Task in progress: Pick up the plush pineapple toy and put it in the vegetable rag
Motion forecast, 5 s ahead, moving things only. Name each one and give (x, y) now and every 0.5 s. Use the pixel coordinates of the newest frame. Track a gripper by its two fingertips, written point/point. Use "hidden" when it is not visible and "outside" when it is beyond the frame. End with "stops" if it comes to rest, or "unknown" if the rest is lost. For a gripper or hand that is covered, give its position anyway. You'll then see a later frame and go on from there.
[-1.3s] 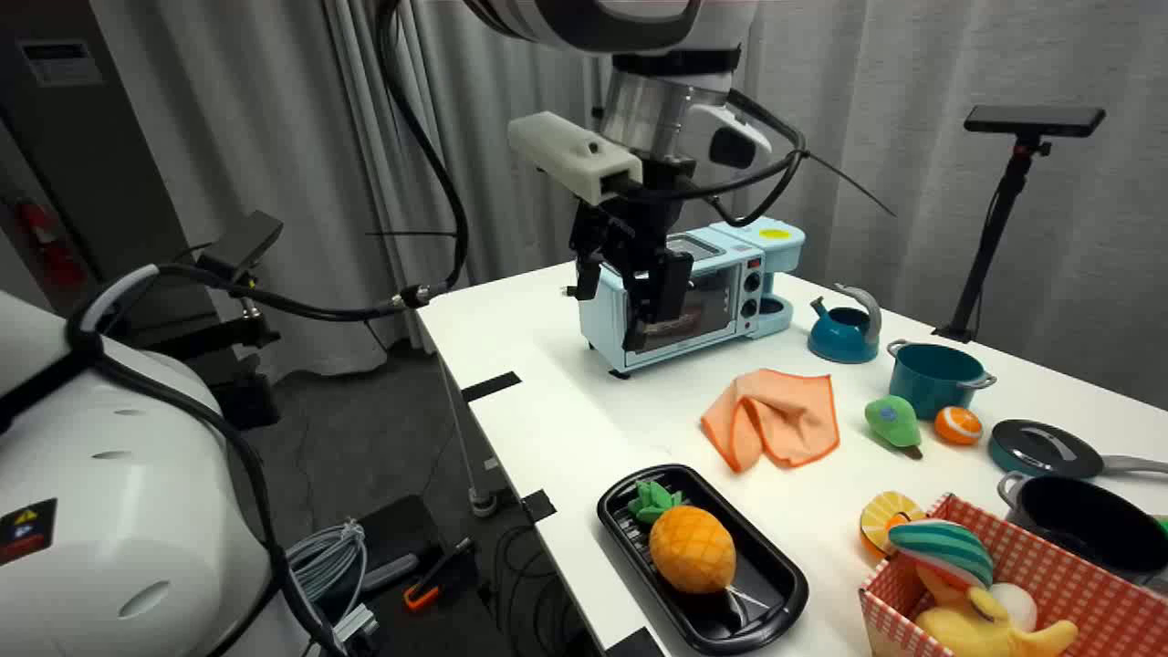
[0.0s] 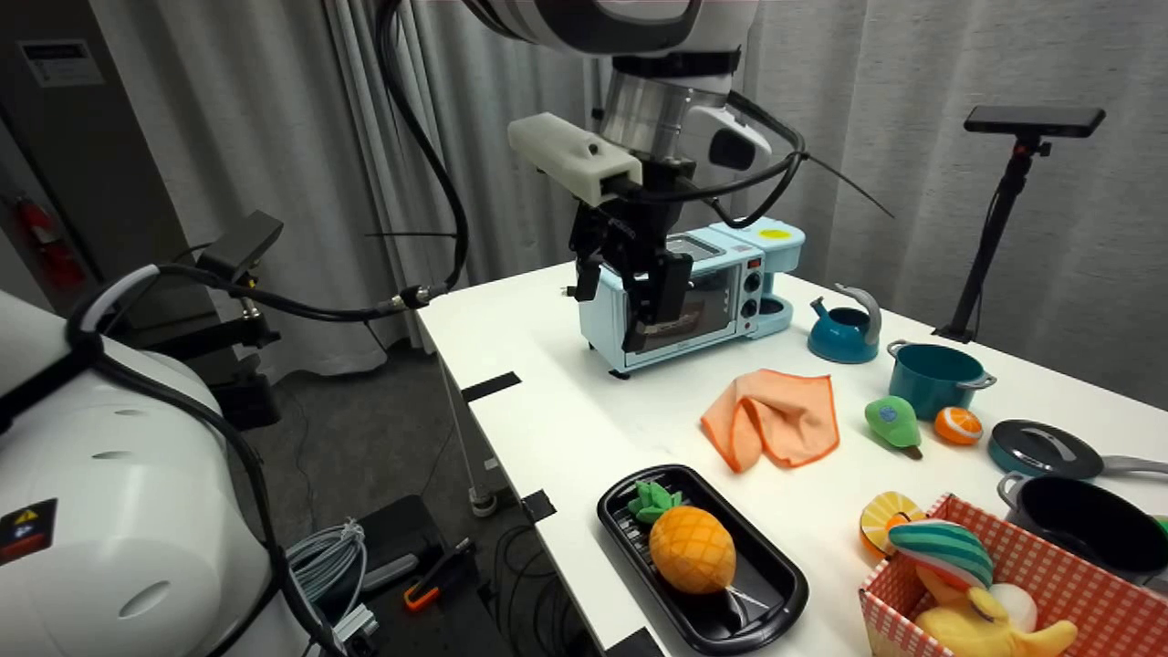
plush pineapple toy: (684, 540) (684, 540) (684, 540) (684, 540) (683, 540) (676, 538) (669, 537) (666, 539) (679, 521) (731, 432) (885, 357)
black two-finger robot gripper: (584, 299)/(633, 350) (620, 306)/(676, 353) (681, 349)/(743, 401) (731, 418)/(793, 479) (727, 483)/(782, 548) (708, 500)/(760, 559) (690, 517)/(737, 569) (685, 535)/(716, 566) (699, 515)/(724, 537) (744, 413)/(774, 434) (890, 333)/(928, 350)

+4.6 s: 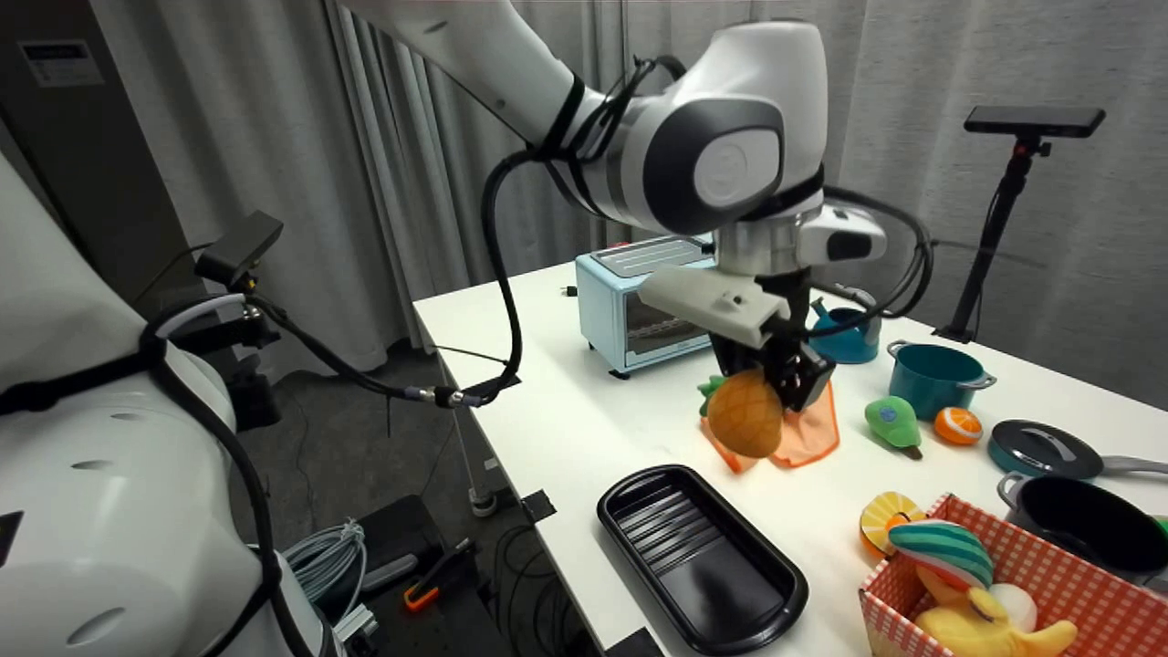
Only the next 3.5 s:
plush pineapple toy: (743, 412) (921, 343) (1098, 274) (1165, 276) (1114, 582) (1098, 625) (1089, 623) (1084, 622)
black two-finger robot gripper: (754, 391)/(785, 411) (924, 319)/(964, 335) (1094, 247)/(1144, 260) (1164, 246)/(1166, 264) outside outside outside outside

